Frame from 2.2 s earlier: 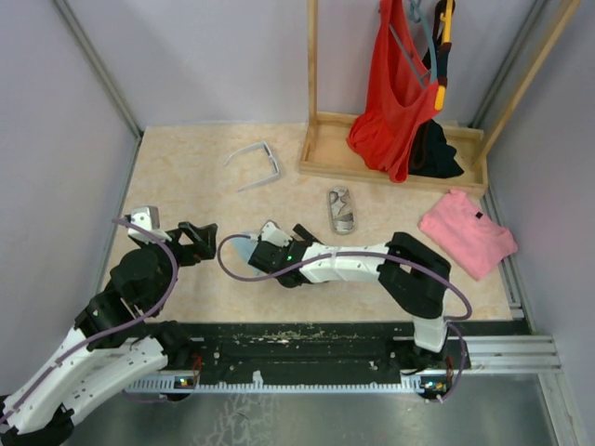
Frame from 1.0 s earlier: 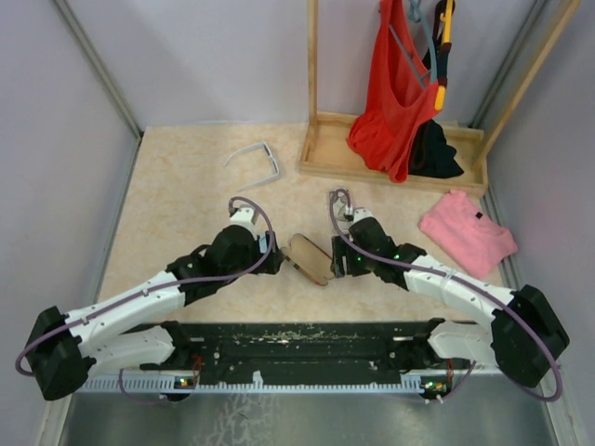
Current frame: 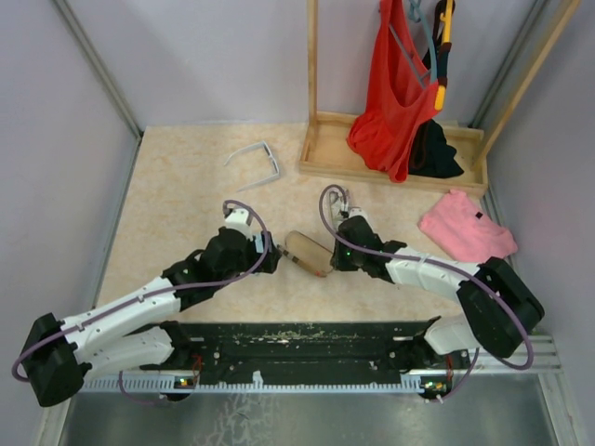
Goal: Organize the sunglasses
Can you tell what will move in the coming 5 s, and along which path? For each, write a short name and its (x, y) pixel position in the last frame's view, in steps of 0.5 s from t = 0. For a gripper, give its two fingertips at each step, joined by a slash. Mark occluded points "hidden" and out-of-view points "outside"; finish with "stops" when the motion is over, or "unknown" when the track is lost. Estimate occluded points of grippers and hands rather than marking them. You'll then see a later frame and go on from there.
tan glasses case: (308, 254) (300, 244) (300, 235) (301, 230) stops
light blue cleaning cloth: (255, 251) (257, 251) (259, 251) (259, 251) (259, 251) (258, 252) (256, 259) (258, 271) (270, 278) (282, 285) (284, 283)
robot's left gripper: (253, 249)/(280, 252) (245, 247)/(273, 250) (238, 253)/(266, 254) (231, 258)/(260, 256) (236, 262)/(260, 259) (242, 268)/(260, 265) (253, 266)/(254, 266) (255, 291)/(255, 291) (296, 294)/(301, 293) (274, 289)/(289, 288) (253, 286)/(276, 292)
robot's right gripper: (332, 262)/(334, 261) (327, 245)/(328, 245) (325, 225)/(327, 224) (319, 220)/(330, 213) (334, 211)/(347, 207) (343, 227)/(354, 223) (345, 228)/(356, 224) (346, 232)/(356, 230) (349, 239)/(359, 237) (351, 244)/(361, 243) (349, 246)/(359, 244)

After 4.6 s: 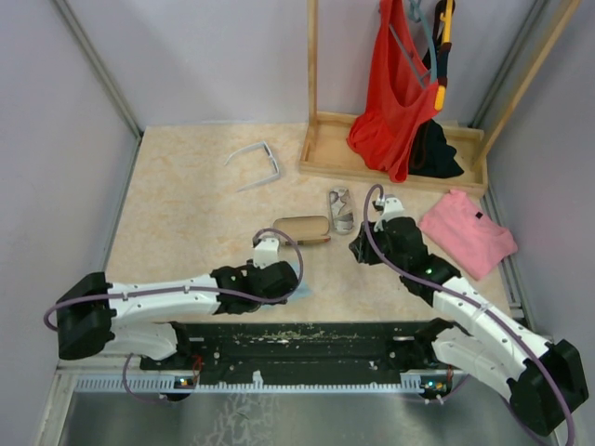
light blue cleaning cloth: (285, 287) (283, 283) (279, 282) (274, 282) stops
robot's left gripper: (267, 288)/(285, 289) (252, 283)/(273, 289) (254, 276)/(272, 281) (245, 272)/(262, 275) (238, 269)/(255, 271) (243, 272)/(263, 275) (237, 274)/(255, 276) (230, 268)/(247, 269) (241, 261)/(263, 264) (234, 267)/(256, 270) (237, 270)/(254, 272)

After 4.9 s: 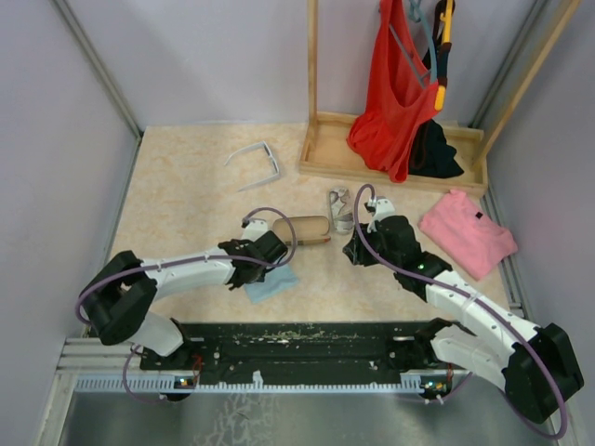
robot's left gripper: (236, 269)/(254, 271) (242, 271)/(255, 273) (243, 272)/(251, 273) (245, 271)/(245, 271) (225, 275)/(240, 273) (222, 277)/(240, 272) (222, 276)/(243, 271) (237, 277)/(256, 276) (246, 266)/(262, 268) (245, 269)/(258, 271) (251, 269)/(260, 270)
robot's right gripper: (344, 249)/(353, 247) (344, 249)/(353, 247) (344, 249)/(353, 247) (319, 268)/(328, 264) (290, 280)/(301, 274) (284, 284)/(295, 279) (292, 287)/(303, 282) (298, 296)/(309, 292) (297, 282)/(309, 278) (301, 284)/(313, 280) (303, 284)/(315, 280)

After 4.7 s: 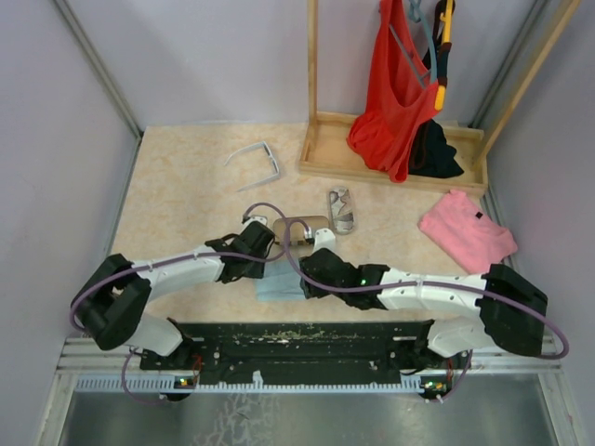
robot's left gripper: (248, 269)/(259, 270) (253, 268)/(259, 269) (258, 267)/(258, 267) (257, 271)/(257, 271) (254, 270)/(255, 270) (249, 274)/(262, 275) (255, 273)/(266, 275) stops
robot's right gripper: (301, 284)/(313, 279) (303, 283)/(315, 279) (303, 282)/(315, 278) (307, 276)/(319, 272) (304, 278)/(317, 273) (303, 279)/(316, 275) (303, 280)/(316, 275) (303, 280)/(316, 275) (303, 281)/(316, 276) (294, 267)/(308, 260) (287, 266)/(301, 257)

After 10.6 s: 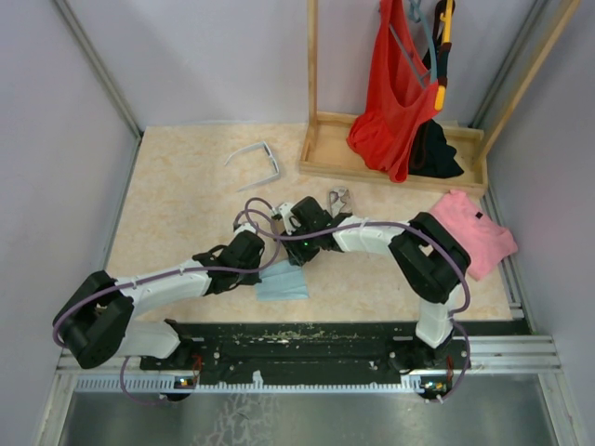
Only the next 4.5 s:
robot's left gripper: (256, 275)/(256, 275) (256, 275)/(256, 275) (257, 273)/(257, 273) (259, 263)/(259, 263) (249, 277)/(249, 277) (258, 274)/(258, 274) (256, 286)/(256, 286) (254, 288)/(254, 288) (247, 290)/(247, 290) (246, 290)/(246, 290)
robot's right gripper: (291, 264)/(296, 259) (292, 265)/(293, 264) (302, 263)/(302, 263) (302, 255)/(307, 251) (295, 260)/(306, 252) (296, 260)/(308, 254) (298, 258)/(310, 252) (291, 261)/(302, 253) (283, 265)/(293, 252) (272, 270)/(282, 255)

